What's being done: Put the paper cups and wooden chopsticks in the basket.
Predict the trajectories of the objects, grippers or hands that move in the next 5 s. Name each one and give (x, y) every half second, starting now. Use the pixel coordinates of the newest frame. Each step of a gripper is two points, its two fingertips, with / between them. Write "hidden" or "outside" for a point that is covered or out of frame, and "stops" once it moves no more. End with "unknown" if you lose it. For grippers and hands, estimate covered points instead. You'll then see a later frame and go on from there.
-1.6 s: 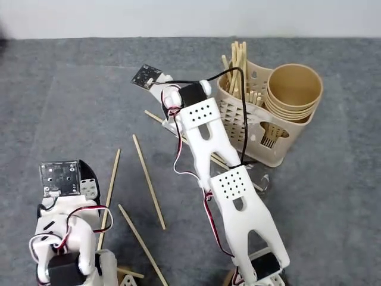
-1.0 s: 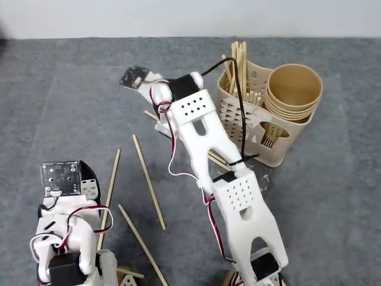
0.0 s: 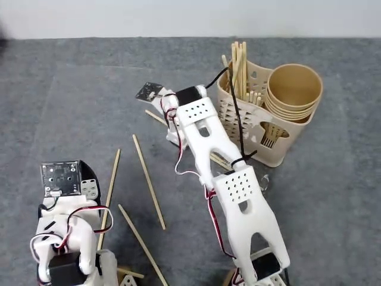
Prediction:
wooden chopstick: (185, 137) (173, 151) (160, 165) (158, 168) (158, 168) (158, 168) (157, 173) (156, 179) (155, 185) stops
wooden chopstick: (221, 164) (209, 182) (197, 200) (195, 209) (195, 210) (195, 210) (196, 210) (197, 210) (199, 210) (194, 207) (189, 201)
wooden chopstick: (149, 182) (140, 186) (130, 191) (129, 192) (129, 192) (129, 192) (126, 193) (124, 194) (121, 195) stops
wooden chopstick: (109, 200) (107, 200) (105, 200) (105, 200) (105, 200) (105, 200) (101, 200) (97, 200) (93, 201) stops
right gripper: (182, 148)/(192, 138) (174, 150)/(185, 139) (166, 152)/(178, 140) (169, 184)/(179, 171) (167, 214)/(176, 198) (165, 219)/(174, 204) (169, 211)/(177, 196) (174, 201)/(182, 187) (179, 191)/(186, 178) (167, 198)/(172, 188) (163, 196)/(168, 189)

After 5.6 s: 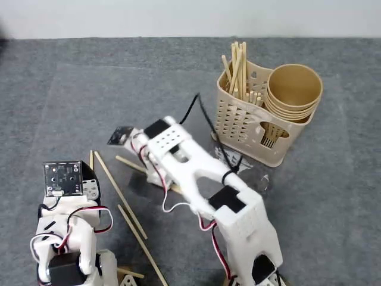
wooden chopstick: (161, 180) (152, 123) (143, 66) (127, 75) (111, 119) stops
wooden chopstick: (185, 192) (183, 155) (182, 118) (192, 116) (205, 134) (206, 136) (204, 139) (200, 143) (198, 130) (200, 90) (202, 51)
right gripper: (166, 187)/(170, 182) (177, 122)/(182, 117) (189, 57)/(194, 53) (190, 37)/(199, 33) (185, 55)/(198, 49) (185, 103)/(200, 95) (185, 134)/(199, 125) (186, 138)/(194, 132) (188, 124)/(193, 121) (192, 85)/(197, 81) (196, 45)/(202, 42)

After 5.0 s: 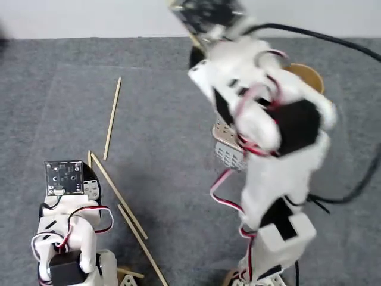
wooden chopstick: (202, 51) (245, 46) (256, 54) (243, 86) (236, 108) (235, 67) (236, 50) (240, 70) (236, 83) stops
left gripper: (79, 163)/(83, 161) (79, 163)/(83, 161) (79, 163)/(83, 161) (82, 163)/(86, 162) (82, 163)/(86, 162) (82, 163)/(86, 162) (82, 163)/(86, 162) (81, 163)/(86, 162) (74, 160)/(82, 160) (76, 163)/(90, 163) (80, 168)/(98, 168)
right gripper: (196, 45)/(202, 42) (235, 28)/(243, 24) (249, 42)/(258, 39) (238, 76)/(243, 74) (229, 95)/(236, 93) (227, 47)/(235, 44) (228, 24)/(237, 21) (232, 38)/(241, 35) (221, 122)/(234, 117) (216, 153)/(226, 149) (216, 156)/(224, 152)

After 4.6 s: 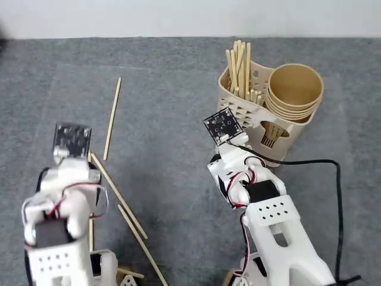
wooden chopstick: (113, 119) (113, 119) (113, 119) (113, 119) (113, 119) (129, 117) (140, 115) (136, 116) (136, 116) (136, 116) hidden
wooden chopstick: (119, 196) (118, 196) (117, 196) (115, 197) (112, 200) (112, 195) (117, 190) stops
wooden chopstick: (90, 201) (90, 201) (90, 201) (94, 202) (102, 202) (109, 196) (111, 159) (126, 97) (177, 60) (228, 63) (229, 85)
wooden chopstick: (149, 256) (149, 256) (149, 256) (145, 256) (136, 257) (139, 258) (145, 257) stops
wooden chopstick: (89, 262) (89, 262) (89, 262) (89, 261) (87, 261) (72, 254) (63, 250) stops
left gripper: (77, 163)/(92, 163) (80, 169)/(99, 169) (83, 175)/(107, 175) (87, 179)/(110, 179) (92, 180)/(106, 181) (106, 173)/(114, 175) (112, 138)/(118, 139) (131, 68)/(136, 69) (185, 12)/(192, 12) (229, 1)/(238, 0) (225, 22)/(252, 28)
right gripper: (216, 156)/(224, 152) (216, 156)/(224, 152) (216, 156)/(224, 152) (216, 156)/(224, 152) (216, 156)/(224, 152) (216, 156)/(224, 152) (216, 156)/(224, 152) (217, 159)/(224, 155) (217, 165)/(224, 160) (215, 168)/(222, 163) (215, 168)/(222, 163)

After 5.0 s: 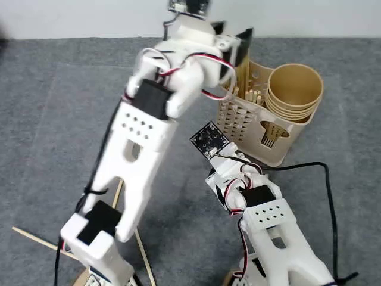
wooden chopstick: (120, 189) (120, 189) (120, 189) (120, 189) (120, 189) hidden hidden hidden hidden (231, 83) (230, 86)
left gripper: (225, 22)/(252, 28) (118, 71)/(141, 74) (101, 136)/(123, 140) (110, 148)/(128, 154) (120, 151)/(134, 155) (121, 123)/(131, 126) (122, 96)/(128, 98) (169, 0)/(176, 0) (225, 0)/(233, 0) (229, 12)/(249, 17) (122, 26)/(144, 27)

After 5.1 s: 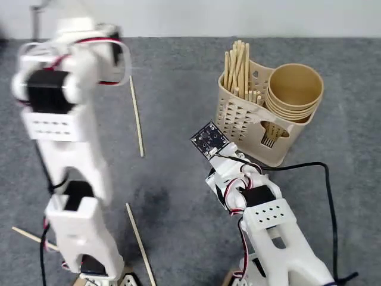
wooden chopstick: (63, 250) (63, 250) (63, 250) (63, 250) (63, 250) (63, 250) hidden (83, 181) (98, 144) (136, 63) (192, 21)
left gripper: (95, 29)/(117, 29) (51, 118)/(73, 119) (18, 199)/(36, 190) (21, 232)/(36, 221) (34, 244)/(45, 235) (40, 241)/(44, 236) (46, 226)/(51, 223) (64, 187)/(69, 184) (87, 128)/(92, 125) (114, 28)/(121, 26) (177, 0)/(186, 0)

